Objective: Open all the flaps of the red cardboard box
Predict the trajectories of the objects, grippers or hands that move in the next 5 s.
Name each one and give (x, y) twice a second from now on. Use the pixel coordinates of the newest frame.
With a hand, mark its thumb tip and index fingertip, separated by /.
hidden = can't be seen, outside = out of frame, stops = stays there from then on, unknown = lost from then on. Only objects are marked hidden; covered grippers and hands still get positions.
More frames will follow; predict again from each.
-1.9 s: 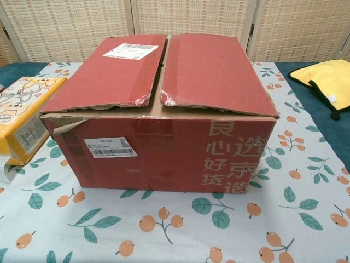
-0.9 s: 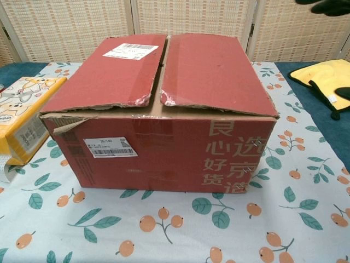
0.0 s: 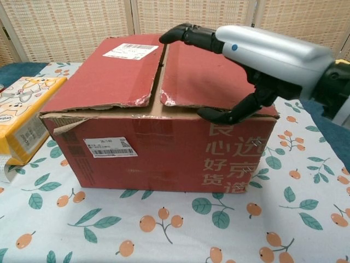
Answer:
red cardboard box: (160, 111) (160, 110) (161, 107) (175, 107) (167, 111) stops
left robot hand: outside outside outside outside outside outside (35, 106)/(63, 31) (77, 109)/(103, 40) (107, 110)/(129, 48) (115, 110)/(136, 52) (116, 113)/(139, 52)
right robot hand: (197, 112)/(160, 40) (178, 106)/(144, 47) (197, 65)/(183, 0) outside outside outside outside outside outside outside outside

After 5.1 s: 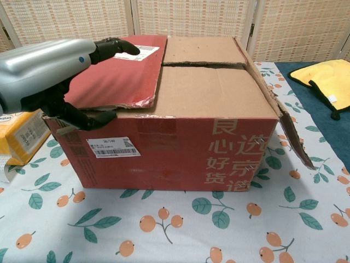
red cardboard box: (166, 112) (166, 111) (165, 109) (159, 103) (153, 102) (164, 113) (163, 113) (162, 113) (162, 113) (162, 111) (162, 102)
left robot hand: (116, 114)/(139, 53) (125, 106)/(145, 48) (113, 70)/(130, 0) (81, 33)/(93, 0) (21, 15)/(27, 0) outside outside outside outside outside outside
right robot hand: outside outside outside outside outside outside (284, 53)/(254, 0) (225, 59)/(195, 12) (212, 71)/(186, 31) (209, 57)/(186, 26) (204, 9)/(181, 4)

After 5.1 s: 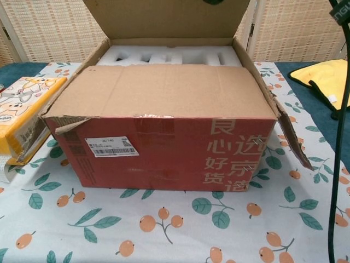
red cardboard box: (162, 100) (162, 100) (162, 113) (162, 113) (162, 113) (162, 113) (162, 113) (162, 100) (162, 103) (166, 133) (162, 137)
right robot hand: (203, 0)/(180, 0) outside outside (200, 21)/(182, 3) (192, 36)/(180, 15) (192, 39)/(180, 22) (197, 28)/(181, 14) (202, 0)/(185, 0) outside (308, 73)/(259, 26) (333, 39)/(307, 14)

